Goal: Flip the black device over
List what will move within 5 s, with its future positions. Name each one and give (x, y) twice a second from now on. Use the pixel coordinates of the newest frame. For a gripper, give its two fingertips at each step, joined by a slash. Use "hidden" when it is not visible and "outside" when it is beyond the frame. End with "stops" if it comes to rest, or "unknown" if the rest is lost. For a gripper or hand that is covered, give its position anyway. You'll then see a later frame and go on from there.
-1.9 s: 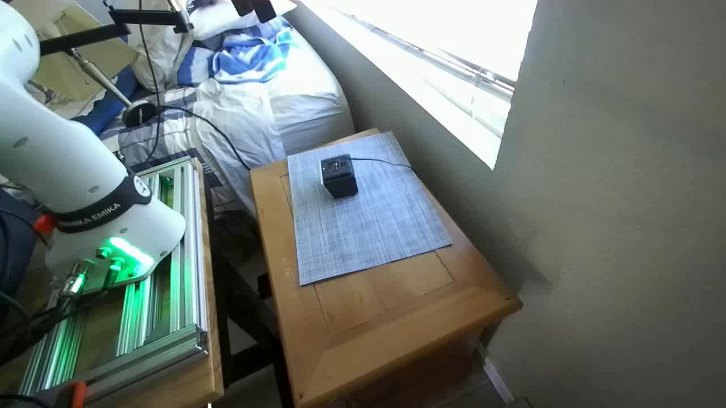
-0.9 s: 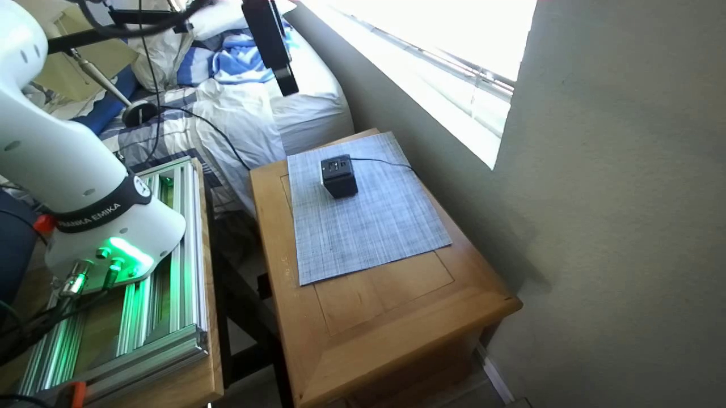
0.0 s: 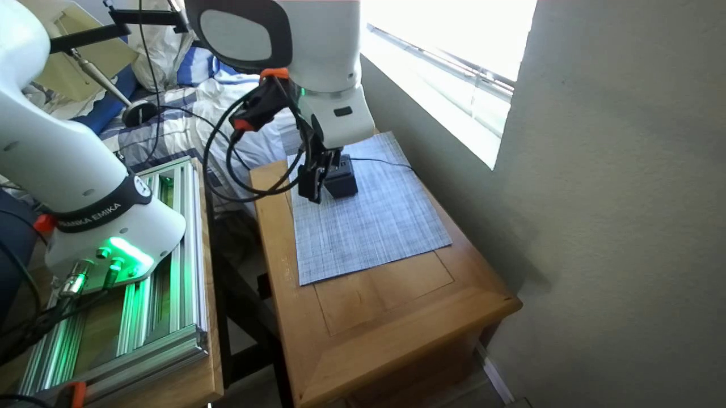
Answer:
gripper: (316, 199)/(335, 165) (320, 200)/(339, 166) (316, 195)/(338, 162) (308, 196)/(334, 166) (303, 196)/(334, 172) (314, 198)/(346, 180) (317, 201)/(349, 183) (318, 194)/(351, 181) (326, 195)/(359, 185) stops

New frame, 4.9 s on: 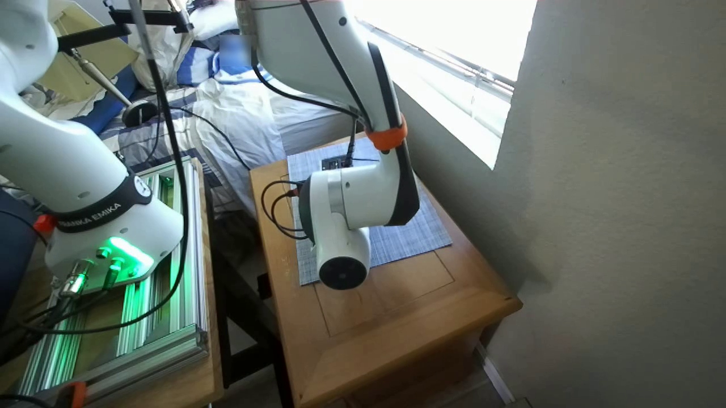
gripper: (329, 196)/(362, 189) (327, 195)/(360, 189) (326, 194)/(359, 188) (324, 197)/(357, 190) (321, 194)/(354, 187) (319, 191)/(352, 185) (322, 187)/(355, 183) (326, 184)/(359, 180) stops

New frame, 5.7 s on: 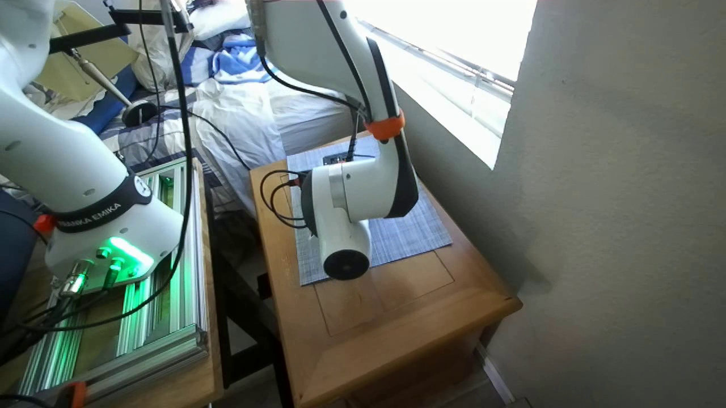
black corded device: (340, 175) hidden hidden hidden (345, 194) (345, 194) (343, 192) (339, 188) (339, 180) stops
gripper: (327, 184)/(357, 180) (324, 184)/(354, 176) (326, 186)/(356, 177) (326, 183)/(357, 173) (323, 181)/(355, 172) (323, 183)/(355, 174) (321, 179)/(353, 170) (318, 171)/(348, 161) (319, 168)/(347, 158) (325, 172)/(356, 157) (332, 164)/(356, 140)

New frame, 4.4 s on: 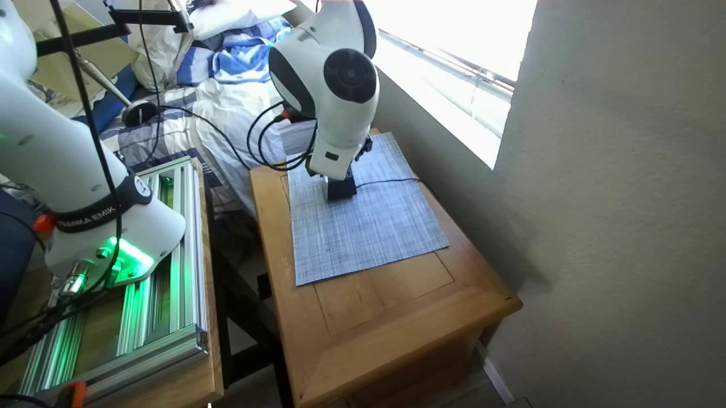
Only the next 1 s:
gripper: (321, 171)/(354, 158) (331, 166)/(358, 143) (337, 162)/(353, 135)

